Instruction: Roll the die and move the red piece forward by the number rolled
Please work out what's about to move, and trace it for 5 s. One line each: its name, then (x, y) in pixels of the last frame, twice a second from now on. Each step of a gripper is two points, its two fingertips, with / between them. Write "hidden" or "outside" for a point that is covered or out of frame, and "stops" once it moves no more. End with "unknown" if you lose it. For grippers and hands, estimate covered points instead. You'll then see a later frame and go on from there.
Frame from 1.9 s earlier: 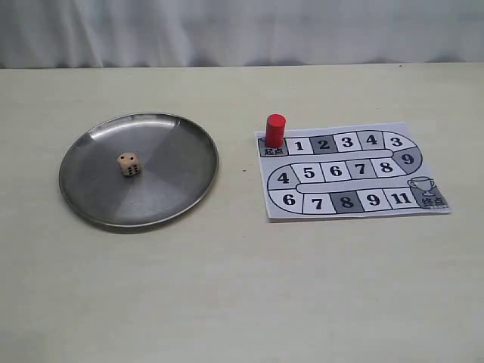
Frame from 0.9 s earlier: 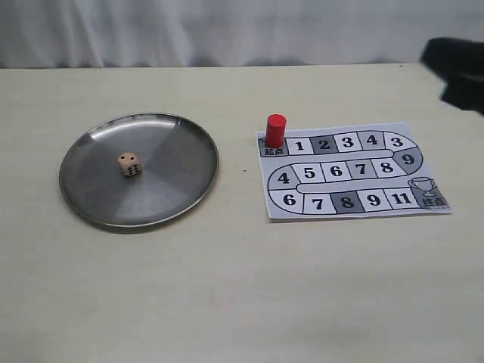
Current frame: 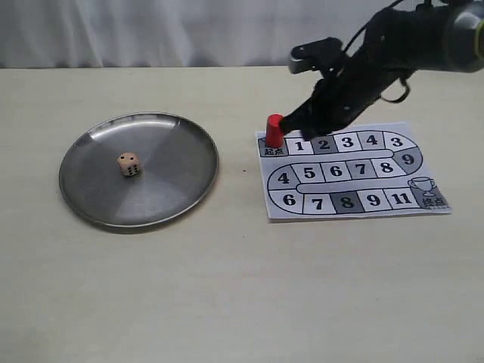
wooden die with black pips: (129, 164) hidden hidden hidden hidden (320, 119) (320, 139) (321, 145) hidden (324, 198) (324, 198)
robot's right gripper: (303, 135)/(306, 134) (114, 170)/(152, 145) (110, 166)/(146, 138) (125, 170)/(148, 152) (127, 133)/(145, 122) (284, 95)/(303, 89) (311, 154)/(330, 148) (311, 155)/(330, 149) (313, 163)/(332, 157) (303, 162)/(344, 149) (287, 134)/(329, 118)

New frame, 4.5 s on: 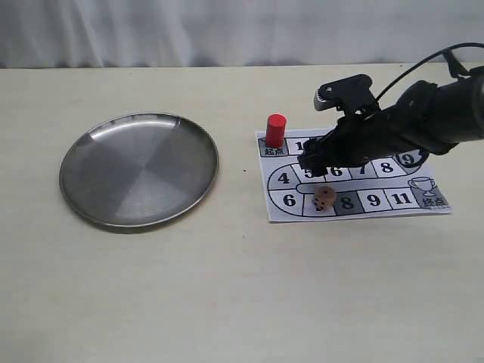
robot's right gripper: (303, 162)/(344, 149) (287, 134)/(329, 118) (258, 130)/(295, 113) (270, 132)/(293, 122) (271, 131)/(292, 123) (271, 131)/(292, 123) (268, 133)/(294, 122) (292, 101)/(338, 75) (327, 224)/(366, 197) (330, 239)/(366, 211) (285, 112)/(331, 104)

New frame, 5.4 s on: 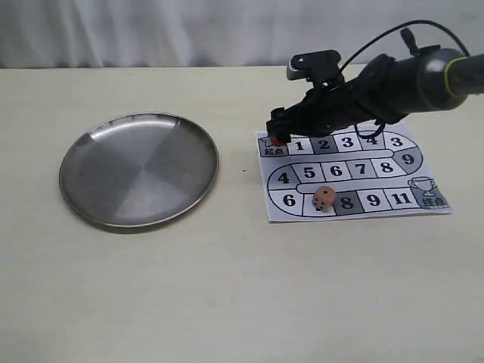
red cylindrical game piece: (281, 129) hidden (297, 71) (300, 135) stops
robot's right gripper: (271, 132)/(312, 123) (271, 129)/(290, 123) (291, 40)/(314, 33) (292, 138)/(311, 132) (293, 137)/(312, 131) (288, 141)/(307, 136) (275, 150)/(316, 139) outside (455, 92)/(459, 91) outside outside

